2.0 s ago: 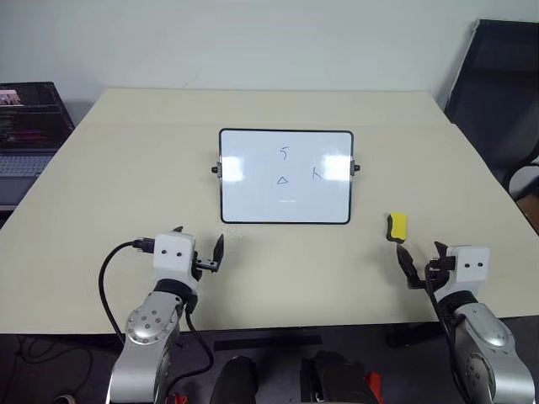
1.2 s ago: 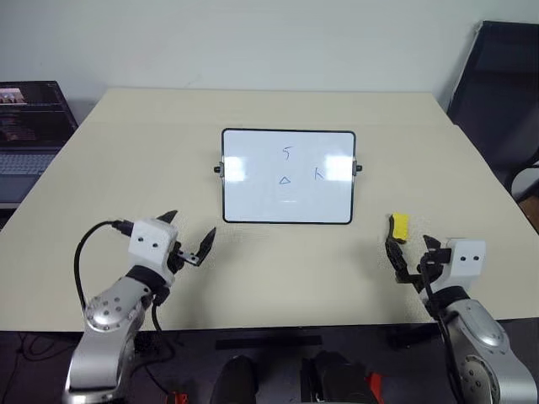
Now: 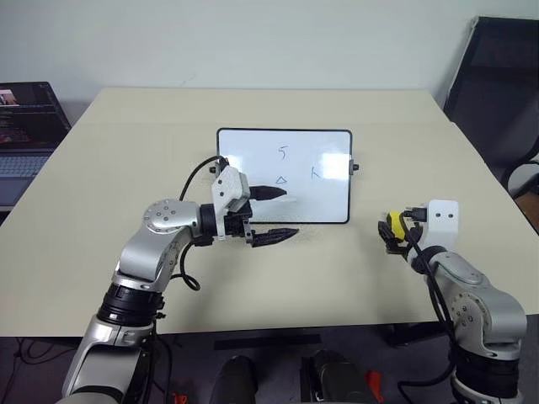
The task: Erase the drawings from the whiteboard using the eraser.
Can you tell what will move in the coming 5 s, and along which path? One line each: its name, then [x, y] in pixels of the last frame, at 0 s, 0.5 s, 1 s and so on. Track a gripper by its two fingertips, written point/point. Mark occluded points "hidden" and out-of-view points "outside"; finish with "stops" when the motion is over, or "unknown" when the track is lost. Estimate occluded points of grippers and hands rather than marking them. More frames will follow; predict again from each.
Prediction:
yellow and black eraser: [397, 227] [397, 227] [397, 227] [393, 219] [382, 208] [341, 176] [300, 150] [294, 148] [288, 147] [283, 162] [290, 152]
left gripper: [287, 193]/[299, 230] [293, 202]/[302, 242] [293, 201]/[301, 241] [272, 197]/[286, 231] [236, 191]/[262, 216] [212, 181]/[245, 201] [198, 170]/[235, 188] [206, 169]/[239, 190] [215, 168]/[243, 192] [219, 167]/[249, 192] [221, 168]/[250, 191]
right gripper: [379, 221]/[417, 216] [382, 224]/[418, 220] [386, 220]/[413, 218] [382, 211]/[402, 210] [370, 201]/[391, 200] [327, 174]/[348, 169] [287, 151]/[306, 143] [283, 151]/[301, 142] [280, 151]/[296, 141] [276, 166]/[292, 156] [283, 156]/[299, 146]

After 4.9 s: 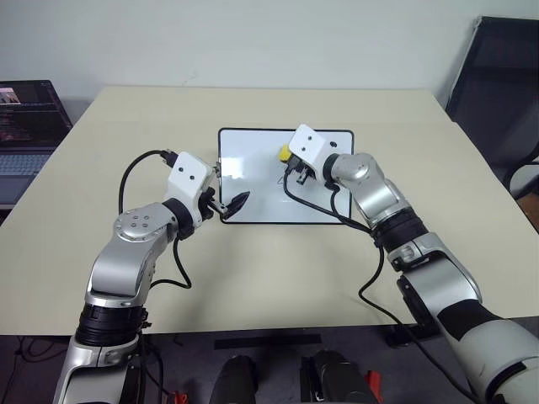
yellow and black eraser: [289, 155] [296, 139] [298, 145] [316, 189] [313, 201] [286, 172] [289, 173] [287, 190] [282, 190] [280, 189] [302, 175]
left gripper: [221, 167]/[250, 191] [222, 168]/[252, 193] [225, 180]/[254, 203] [220, 192]/[248, 215] [220, 196]/[247, 220] [227, 197]/[252, 224] [227, 200]/[252, 226] [231, 202]/[254, 227] [231, 203]/[256, 228] [233, 203]/[257, 228] [238, 198]/[262, 225]
right gripper: [281, 159]/[297, 149] [289, 143]/[305, 133] [284, 147]/[304, 138] [298, 189]/[320, 181] [296, 201]/[317, 192] [276, 175]/[293, 166] [281, 177]/[297, 167] [280, 195]/[296, 185] [275, 195]/[290, 184] [274, 194]/[289, 183] [288, 177]/[308, 167]

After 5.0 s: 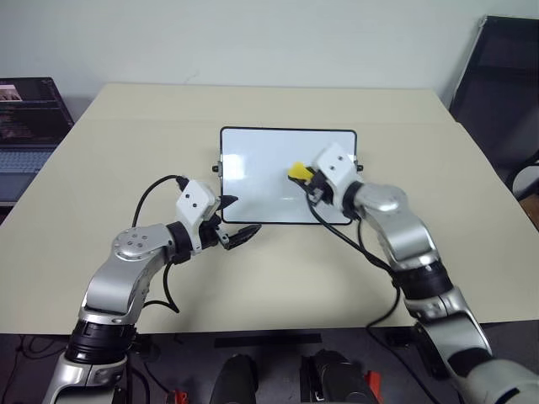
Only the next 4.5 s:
yellow and black eraser: [302, 175] [339, 210] [332, 173] [319, 176] [323, 178] [334, 197] [370, 212] [390, 223] [393, 224] [397, 226]
left gripper: [238, 198]/[262, 225] [259, 191]/[278, 221] [259, 194]/[278, 223] [259, 197]/[279, 225] [262, 197]/[282, 225] [268, 196]/[287, 226] [299, 198]/[311, 234] [324, 203]/[332, 241] [274, 210]/[294, 238] [224, 217]/[255, 235]
right gripper: [288, 177]/[308, 167] [322, 210]/[344, 203] [320, 174]/[339, 166] [309, 180]/[327, 170] [314, 181]/[331, 171] [323, 199]/[342, 190] [358, 209]/[379, 206] [376, 218]/[398, 215] [366, 228]/[394, 223] [355, 239]/[391, 231]

